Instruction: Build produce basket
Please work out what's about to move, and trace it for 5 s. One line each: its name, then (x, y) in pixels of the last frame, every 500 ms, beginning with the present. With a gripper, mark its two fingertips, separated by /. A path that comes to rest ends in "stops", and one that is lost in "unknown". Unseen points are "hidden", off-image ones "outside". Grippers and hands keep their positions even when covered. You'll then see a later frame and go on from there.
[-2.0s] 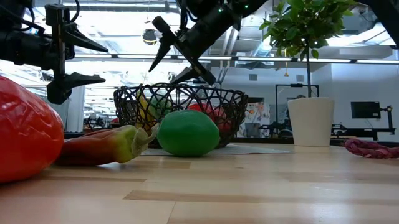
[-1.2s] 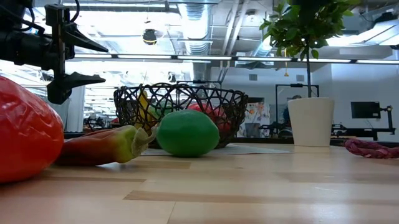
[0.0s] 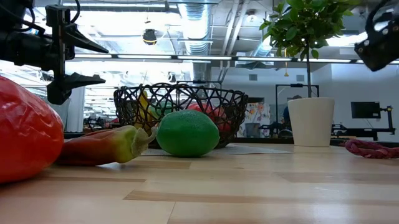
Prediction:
orange: hidden hidden hidden (387, 133) (384, 133) (389, 134) (398, 136) hidden hidden hidden (322, 35)
robot's right gripper: outside outside outside outside (389, 67)/(367, 96) outside/(364, 137) outside/(390, 151) outside outside outside (381, 65)/(367, 89)

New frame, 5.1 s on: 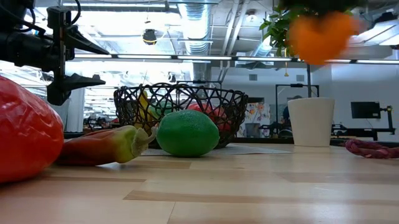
orange: (322, 35) (205, 42) (183, 81) (175, 102) (171, 112) stops
braid of red onions: (378, 150) (378, 150) (378, 150) (378, 150) (378, 150) (378, 150) (375, 150) (364, 148) (345, 142) (330, 137) (330, 137)
robot's right gripper: (312, 33)/(312, 63) (189, 36)/(203, 52) (165, 83)/(182, 90) (170, 81)/(188, 89) (253, 19)/(269, 34) outside outside outside outside (371, 70)/(371, 70) (325, 57)/(347, 60)

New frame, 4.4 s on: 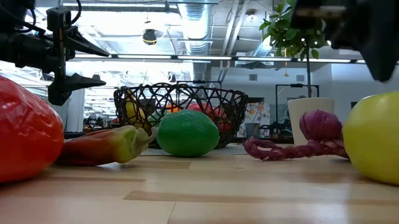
braid of red onions: (330, 137) (330, 137) (330, 137) (334, 138) (338, 138) (319, 108) (256, 47) (200, 70) (197, 95) stops
robot's right gripper: (383, 81)/(384, 81) (331, 58)/(342, 60) (337, 72)/outside (353, 126)/(392, 131) (370, 161)/(388, 163) (341, 118)/(351, 124) (229, 15)/(238, 29) (196, 63)/(205, 71) (201, 84)/(225, 97) (269, 42)/(291, 50) outside

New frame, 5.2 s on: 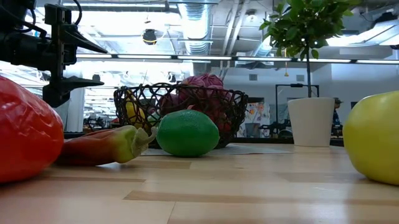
bunch of red grapes: hidden hidden hidden hidden hidden hidden (153, 54) (152, 78) (150, 103) (150, 108) (150, 108)
robot's right gripper: outside outside outside outside outside (253, 42)/(255, 44) (165, 46)/(167, 48) (145, 88)/(150, 91) (144, 72)/(160, 85) outside/(243, 12) (346, 7)/(391, 18)

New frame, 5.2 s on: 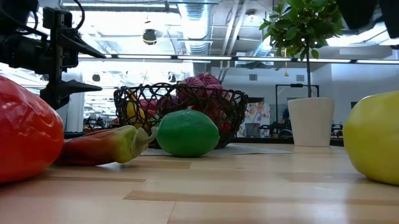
yellow apple: (385, 138) (385, 138) (385, 138) (385, 138) (385, 138) (385, 138) (385, 138) (378, 140) (311, 92) (197, 32) (168, 55)
robot's right gripper: (360, 30)/outside outside outside outside outside outside outside (389, 126)/outside (318, 98)/(344, 120) (175, 1)/(194, 31) (162, 55)/(180, 71)

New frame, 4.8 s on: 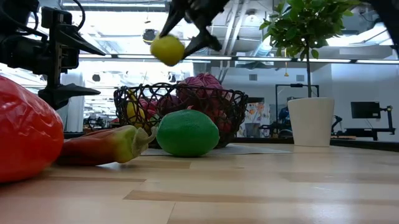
yellow apple: (168, 50) (169, 64) (170, 77) (171, 89) (173, 100) (173, 104) (173, 104) (173, 104) hidden hidden (173, 104)
green lime: (188, 133) (188, 133) (188, 133) (188, 133) (188, 133) (188, 133) (188, 133) (184, 133) (174, 133) (152, 131) (130, 130)
robot's right gripper: (160, 37)/(177, 55) (167, 67)/(185, 79) (161, 71)/(181, 85) (163, 69)/(186, 87) (168, 21)/(190, 51) (190, 3)/(219, 36) (161, 74)/(198, 90) (165, 114)/(201, 118) (181, 139)/(214, 136) (181, 134)/(197, 135) (160, 89)/(170, 95)

